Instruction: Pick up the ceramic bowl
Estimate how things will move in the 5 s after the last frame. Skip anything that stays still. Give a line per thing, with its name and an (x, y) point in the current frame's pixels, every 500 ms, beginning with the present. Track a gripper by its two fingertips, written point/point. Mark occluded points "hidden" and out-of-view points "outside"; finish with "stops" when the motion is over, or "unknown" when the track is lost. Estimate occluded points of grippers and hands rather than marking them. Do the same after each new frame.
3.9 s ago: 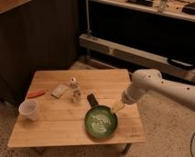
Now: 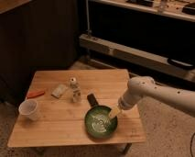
robot's right gripper: (109, 116)/(122, 107) (110, 116)/(119, 109) (112, 115)/(117, 112) (110, 117)/(117, 113) (108, 118)/(118, 112) (107, 119)/(117, 112) (107, 120)/(116, 113) (110, 118)/(113, 116) (110, 117)/(113, 116) (111, 114)/(113, 112) (110, 114)/(113, 112)

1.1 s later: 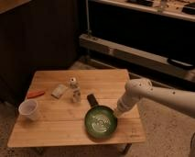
robot's right gripper: (113, 115)/(116, 112) (110, 117)/(117, 113) (108, 119)/(118, 112) (107, 120)/(117, 112) (108, 120)/(115, 114) (110, 118)/(113, 116) (110, 116)/(113, 115) (111, 113)/(113, 112) (110, 114)/(112, 112) (110, 113)/(112, 111) (109, 113)/(111, 111)

